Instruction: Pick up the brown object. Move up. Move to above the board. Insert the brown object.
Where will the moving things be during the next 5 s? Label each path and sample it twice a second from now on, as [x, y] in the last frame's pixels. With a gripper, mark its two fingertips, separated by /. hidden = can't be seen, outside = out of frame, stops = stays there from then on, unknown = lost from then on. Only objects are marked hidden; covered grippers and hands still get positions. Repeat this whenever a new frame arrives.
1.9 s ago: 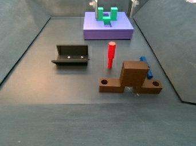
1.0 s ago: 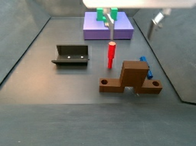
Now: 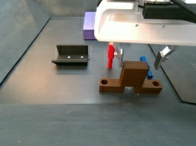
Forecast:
brown T-shaped block with two holes: [132, 79] [132, 79] [132, 79] [132, 79] [133, 79] [135, 79] [136, 79] [136, 81] [144, 60] [156, 23] hidden
gripper: [120, 64]/[154, 67] [120, 66]/[153, 68] [117, 69]/[149, 70] [118, 70]/[149, 71] [118, 73]/[149, 74] [129, 72]/[143, 73] [129, 73]/[143, 73] [129, 75]/[143, 75] [132, 63]/[148, 63] [146, 15]/[168, 15] outside

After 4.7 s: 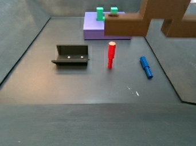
brown T-shaped block with two holes: [160, 12] hidden hidden hidden hidden hidden hidden [114, 0] [112, 1] [109, 2] [106, 3]

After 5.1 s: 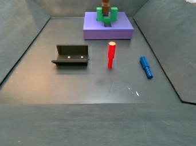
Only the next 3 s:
brown T-shaped block with two holes: [106, 4] [107, 5] [108, 7] [108, 11] [108, 14] [108, 14] [107, 16]
gripper: outside outside outside [107, 1]/[108, 3] [107, 2]/[107, 4] [107, 3]/[108, 6] [105, 5]/[106, 7]

